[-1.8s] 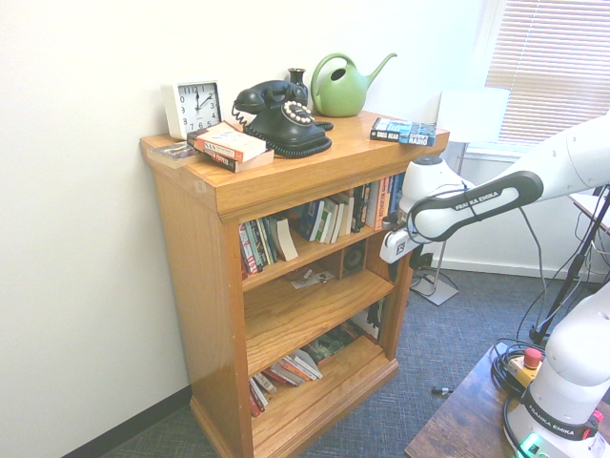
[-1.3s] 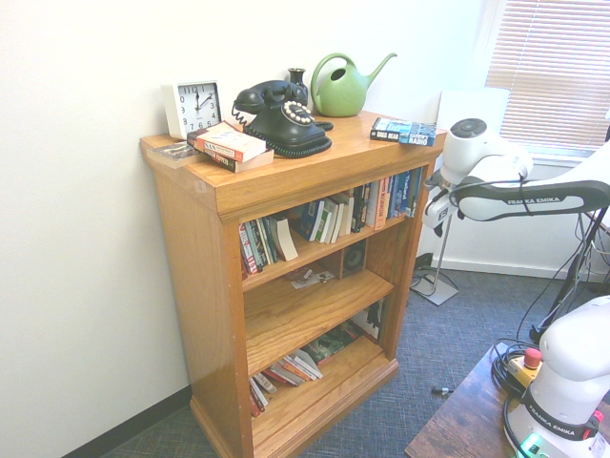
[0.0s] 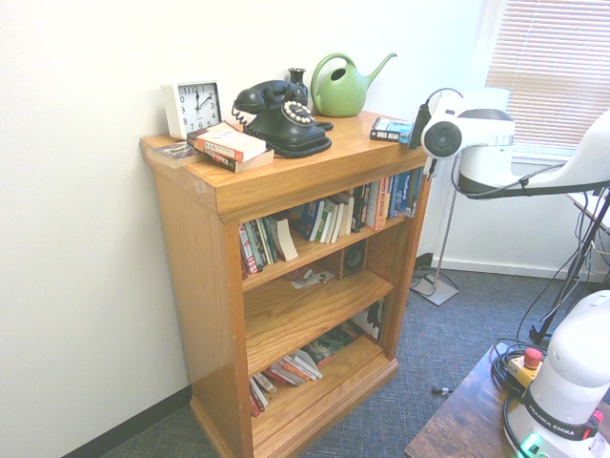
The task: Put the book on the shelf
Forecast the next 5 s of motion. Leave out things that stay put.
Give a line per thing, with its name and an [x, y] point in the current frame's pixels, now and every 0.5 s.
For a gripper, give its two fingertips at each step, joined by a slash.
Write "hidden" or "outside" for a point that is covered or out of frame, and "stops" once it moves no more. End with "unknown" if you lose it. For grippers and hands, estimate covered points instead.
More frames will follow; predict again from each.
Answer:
blue paperback book: [403, 132] [403, 132] [403, 132] [404, 132] [410, 134] [418, 138] [416, 156] [398, 198] [379, 239] [376, 239] [360, 236]
robot gripper: [426, 156]/[431, 127] [418, 150]/[422, 121] [415, 147]/[418, 120] [415, 142]/[418, 125] [419, 142]/[422, 132] [426, 146]/[430, 136] [422, 166]/[427, 156] [403, 207]/[409, 199] [384, 249]/[391, 241] [380, 247]/[387, 239] [364, 245]/[371, 238]

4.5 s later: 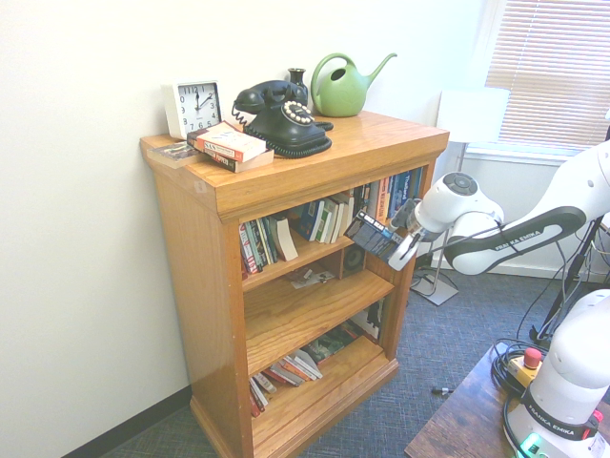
blue paperback book: [376, 239] [360, 236] [345, 234] [330, 232] [324, 232] [317, 234] [311, 234] [308, 234] [306, 235] stops
robot gripper: [380, 247]/[387, 239] [364, 245]/[371, 238] [349, 243]/[356, 236] [333, 240]/[340, 234] [327, 239]/[335, 233] [319, 241]/[327, 235] [312, 241]/[319, 235] [308, 242]/[316, 235] [305, 242]/[312, 236] [301, 242]/[309, 235] [297, 240]/[306, 234]

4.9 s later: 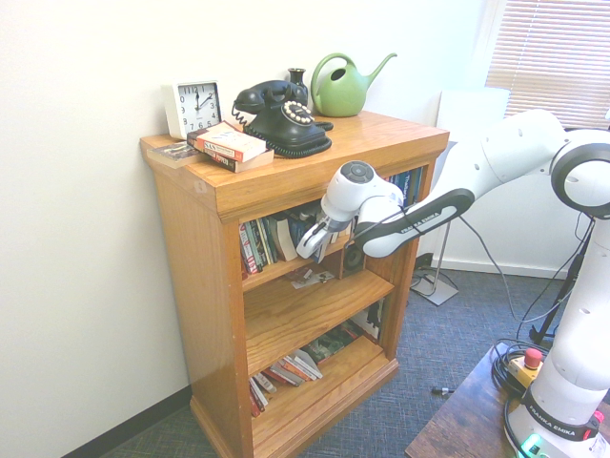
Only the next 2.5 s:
robot gripper: [297, 240]/[306, 234] [297, 240]/[307, 233] [294, 242]/[310, 230] [292, 244]/[313, 227] [299, 247]/[320, 229] [309, 250]/[330, 232]

